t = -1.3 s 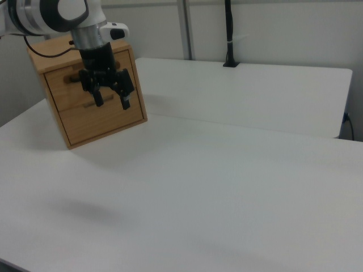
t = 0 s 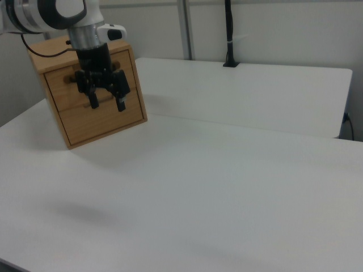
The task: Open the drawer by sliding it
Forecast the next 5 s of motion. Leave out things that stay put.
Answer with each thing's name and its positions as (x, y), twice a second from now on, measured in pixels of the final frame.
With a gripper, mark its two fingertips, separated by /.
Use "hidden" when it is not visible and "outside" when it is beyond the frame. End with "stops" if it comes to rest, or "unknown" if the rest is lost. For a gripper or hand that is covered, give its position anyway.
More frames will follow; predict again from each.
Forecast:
wooden drawer with black handle: (91, 79) (91, 79) (91, 79) (91, 79) (91, 79) (91, 79) (91, 79) (91, 79) (91, 79) (94, 82) (97, 87)
gripper: (122, 110)/(98, 107) (125, 102)/(108, 92) (114, 94)/(103, 76) (101, 89)/(93, 68) (97, 83)/(91, 68) (92, 80)/(88, 72) (93, 80)/(91, 75) (97, 78)/(94, 74) (94, 79)/(92, 76) (96, 80)/(94, 77) (104, 88)/(102, 85)

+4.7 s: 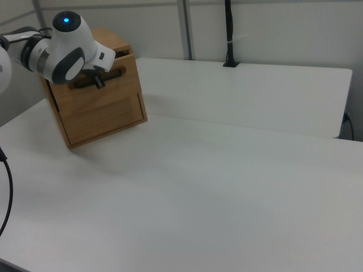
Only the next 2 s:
wooden drawer with black handle: (95, 84) (99, 90) (103, 96) (105, 99) (105, 99)
gripper: (100, 84)/(98, 81) (109, 94)/(107, 91) (118, 103)/(117, 100) (130, 110)/(123, 96) (132, 108)/(117, 91)

